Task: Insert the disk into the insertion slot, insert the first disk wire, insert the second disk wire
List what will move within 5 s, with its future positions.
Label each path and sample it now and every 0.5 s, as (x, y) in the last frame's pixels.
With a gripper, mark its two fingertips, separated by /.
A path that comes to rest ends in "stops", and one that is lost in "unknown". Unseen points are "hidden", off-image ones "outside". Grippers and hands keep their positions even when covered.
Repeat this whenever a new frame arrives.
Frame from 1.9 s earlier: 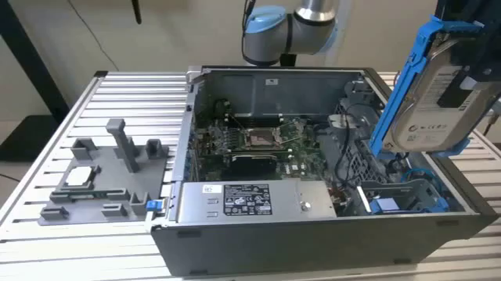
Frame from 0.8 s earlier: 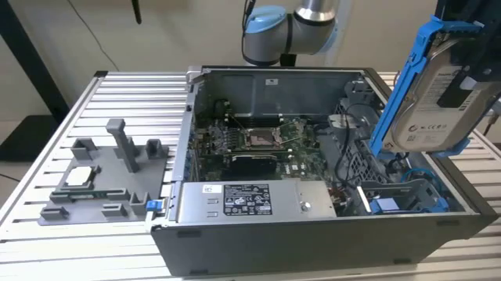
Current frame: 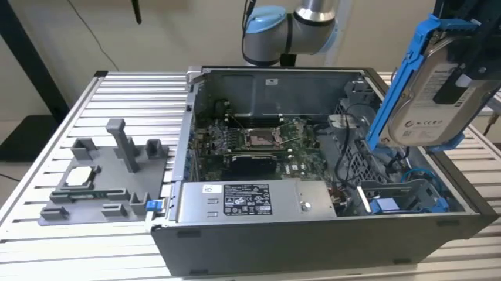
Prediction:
hard disk in blue caddy: (431, 87) (430, 86) (430, 86) (430, 86) (430, 86) (432, 88) (433, 94) (435, 101) (434, 107) (432, 114) (430, 120)
gripper: (438, 92)/(438, 92) (437, 91)/(437, 91) (437, 91)/(437, 91) (437, 91)/(437, 91) (437, 91)/(437, 91) (439, 92)/(439, 92) (443, 98)/(443, 98) (445, 105)/(445, 105) (447, 112)/(447, 112) (446, 118)/(446, 118) (442, 124)/(442, 124)

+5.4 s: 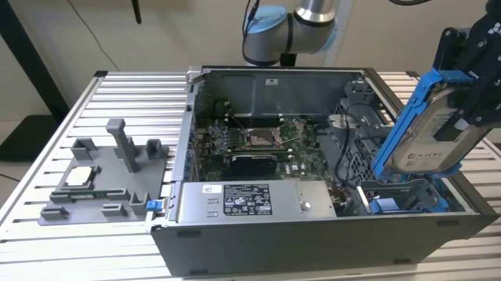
hard disk in blue caddy: (429, 125) (423, 133) (421, 136) (420, 139) (418, 140) (416, 146) (414, 150) (412, 153) (410, 156) (408, 159) (405, 159)
gripper: (439, 129)/(439, 129) (435, 135)/(435, 135) (433, 139)/(433, 139) (433, 139)/(433, 139) (432, 142)/(432, 142) (432, 147)/(432, 147) (430, 152)/(430, 152) (427, 156)/(427, 156) (424, 158)/(424, 158) stops

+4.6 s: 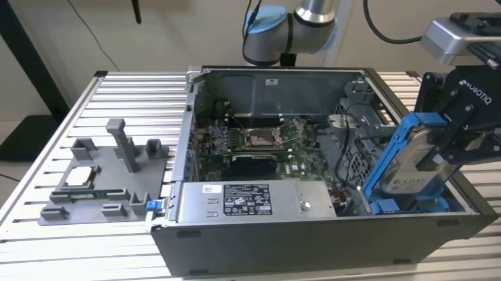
hard disk in blue caddy: (407, 158) (405, 159) (403, 163) (400, 168) (396, 178) (392, 189) (388, 199) (384, 209) stops
gripper: (423, 159)/(423, 159) (420, 157)/(420, 157) (416, 162)/(416, 162) (413, 165)/(413, 165) (409, 159)/(417, 171) (402, 138)/(434, 186) (405, 131)/(439, 180) (402, 126)/(435, 174) (397, 120)/(429, 166) (394, 114)/(424, 158) (384, 109)/(411, 150)

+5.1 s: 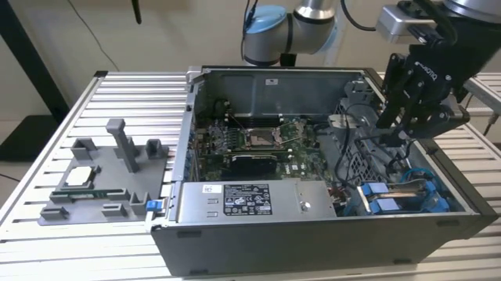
gripper: (382, 109)/(409, 150) (379, 111)/(406, 151) (380, 111)/(409, 151) (377, 111)/(405, 151) (377, 111)/(407, 151) (377, 111)/(408, 151) (377, 111)/(408, 151) (378, 111)/(409, 151) (378, 111)/(409, 151) (389, 135)/(389, 135) (389, 136)/(389, 136)

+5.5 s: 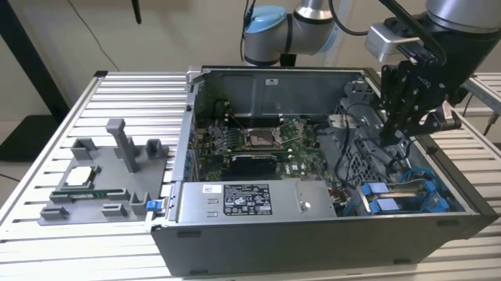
black disk cable with connector: (374, 140) (376, 143) (379, 145) (381, 148) (383, 149) (385, 150) stops
gripper: (390, 138)/(390, 138) (394, 143)/(394, 143) (400, 148)/(400, 148) (406, 153)/(406, 153) (413, 159)/(413, 159) (417, 163)/(417, 163) (416, 164)/(416, 164) (413, 165)/(413, 165) (412, 167)/(412, 167) (415, 168)/(415, 168) (418, 170)/(418, 170)

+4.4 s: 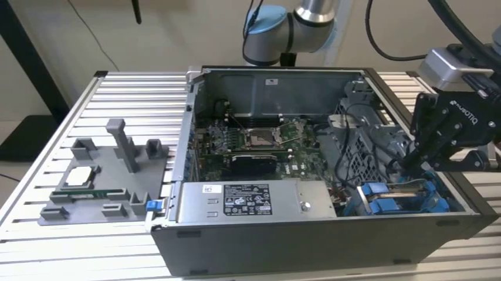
gripper: (414, 168)/(414, 168) (418, 169)/(418, 169) (417, 172)/(417, 172) (417, 174)/(417, 174) (423, 174)/(423, 174) (421, 175)/(421, 175) stops

